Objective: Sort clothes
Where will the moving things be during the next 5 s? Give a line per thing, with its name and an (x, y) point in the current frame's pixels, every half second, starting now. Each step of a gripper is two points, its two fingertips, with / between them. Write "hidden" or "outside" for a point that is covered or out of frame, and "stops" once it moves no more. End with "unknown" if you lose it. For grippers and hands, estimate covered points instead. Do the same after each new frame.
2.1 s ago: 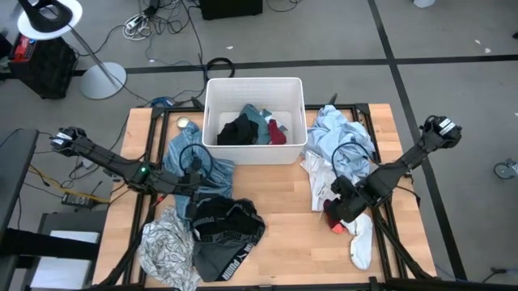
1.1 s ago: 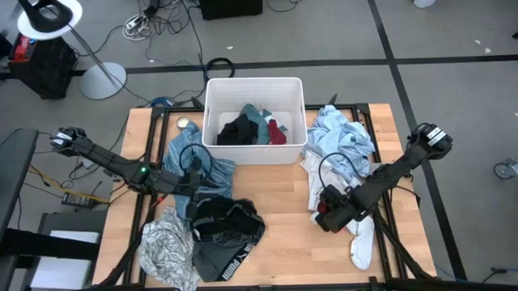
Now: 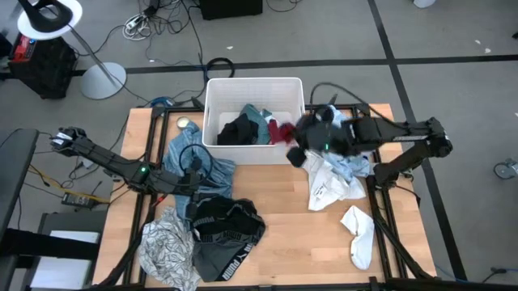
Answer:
red sock: (289, 134) (284, 104) (285, 129) (286, 132) stops
robot's left gripper: (220, 187)/(219, 194) (221, 187)/(220, 194) (222, 184)/(222, 191) (222, 180)/(222, 187) (211, 184)/(212, 191) (203, 184)/(204, 191) (209, 185)/(209, 191) (215, 196)/(215, 202) (217, 213)/(218, 220) (220, 221)/(220, 227) (210, 212)/(211, 218)
robot's right gripper: (289, 129)/(289, 128) (283, 101)/(286, 99) (282, 121)/(288, 115) (278, 138)/(283, 130) (286, 165)/(290, 156) (293, 182)/(297, 173) (300, 189)/(304, 181) (300, 190)/(305, 182) (300, 190)/(304, 182) (301, 194)/(305, 187) (301, 196)/(305, 188)

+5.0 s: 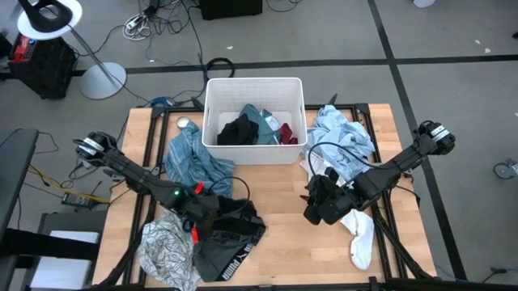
black underwear: (227, 218) (228, 218) (228, 218) (228, 218) (228, 218) (229, 218) (234, 218) (242, 214) (246, 202) (256, 185) (256, 182)
gray Puma boxer briefs: (226, 253) (226, 253) (226, 253) (226, 253) (226, 253) (226, 253) (227, 252) (232, 248) (237, 237) (250, 214) (255, 209)
robot's left gripper: (210, 212)/(211, 218) (209, 212)/(210, 218) (218, 209)/(218, 209) (227, 205)/(227, 206) (235, 205)/(235, 215) (226, 208)/(227, 217) (225, 212)/(225, 221) (235, 212)/(235, 213) (240, 198)/(240, 198) (247, 178)/(247, 178) (248, 175)/(248, 177)
robot's right gripper: (301, 196)/(305, 188) (299, 199)/(304, 192) (299, 206)/(303, 200) stops

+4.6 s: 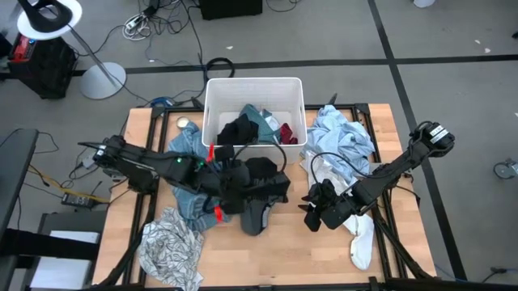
black underwear: (258, 181) (256, 183) (255, 186) (253, 189) (258, 171) (259, 123) (258, 99) (258, 115) stops
robot's left gripper: (248, 176)/(248, 176) (248, 175)/(249, 177) (248, 178)/(249, 181) (249, 177)/(249, 181) (252, 154)/(252, 154) (249, 104)/(249, 104) (242, 71)/(243, 73) (255, 94)/(258, 101) (270, 113)/(272, 120) (266, 122)/(268, 129) (236, 139)/(237, 148)

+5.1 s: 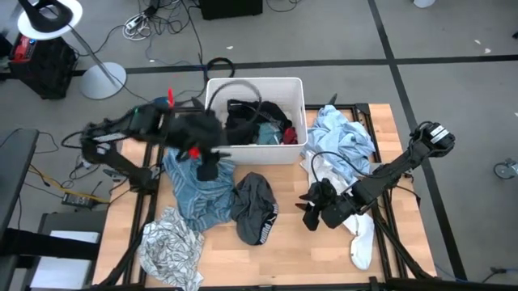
gray Puma boxer briefs: (254, 208) (254, 208) (254, 208) (252, 207) (250, 202) (257, 174) (260, 134) (259, 107) (260, 115) (262, 119) (265, 122)
robot's left gripper: (230, 144)/(231, 153) (215, 169)/(216, 177) (211, 171)/(211, 178) (213, 171)/(214, 178) (211, 171)/(212, 179) (212, 175)/(213, 182) (212, 176)/(213, 183) (213, 176)/(213, 183) (220, 173)/(221, 180) (222, 166)/(222, 174) (215, 166)/(216, 172)
robot's right gripper: (296, 204)/(299, 198) (279, 194)/(282, 187) (263, 196)/(265, 189) (251, 202)/(255, 190) (248, 195)/(248, 194) (261, 163)/(261, 163) (261, 104)/(261, 104) (257, 85)/(258, 84) (253, 110)/(256, 106) (258, 108)/(265, 100) (274, 131)/(279, 120)

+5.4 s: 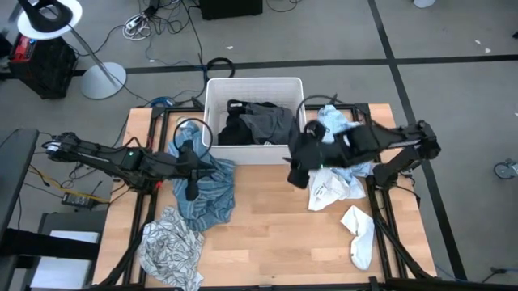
blue striped garment: (202, 179) (202, 179) (202, 179) (202, 179) (202, 179) (202, 179) (204, 182) (210, 187) (229, 196) (250, 196) (251, 161)
robot's left gripper: (216, 167)/(216, 171) (216, 165)/(217, 172) (210, 168)/(212, 176) (188, 167)/(191, 174) (189, 174)/(190, 182) (199, 174)/(202, 182) (209, 184)/(212, 191) (218, 191)/(219, 192) (237, 186)/(237, 186) (246, 160)/(246, 160) (238, 102)/(238, 102)
robot's right gripper: (285, 158)/(290, 146) (287, 187)/(293, 177) (281, 203)/(286, 194) stops

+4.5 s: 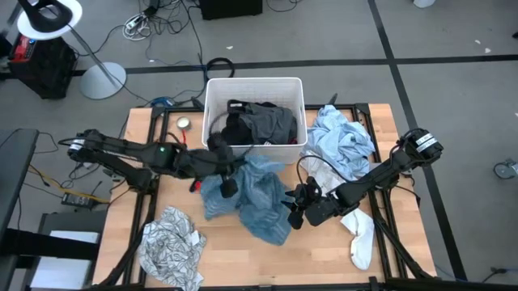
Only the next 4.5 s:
blue striped garment: (250, 196) (251, 161) (244, 129) (242, 113) (244, 136) (242, 144) stops
robot's left gripper: (246, 160)/(246, 160) (238, 102)/(238, 102) (222, 36)/(222, 36) outside (246, 64)/(246, 64) (245, 105)/(245, 106) (244, 114)/(248, 122) (241, 108)/(245, 117) (217, 129)/(221, 140) (206, 164)/(210, 173)

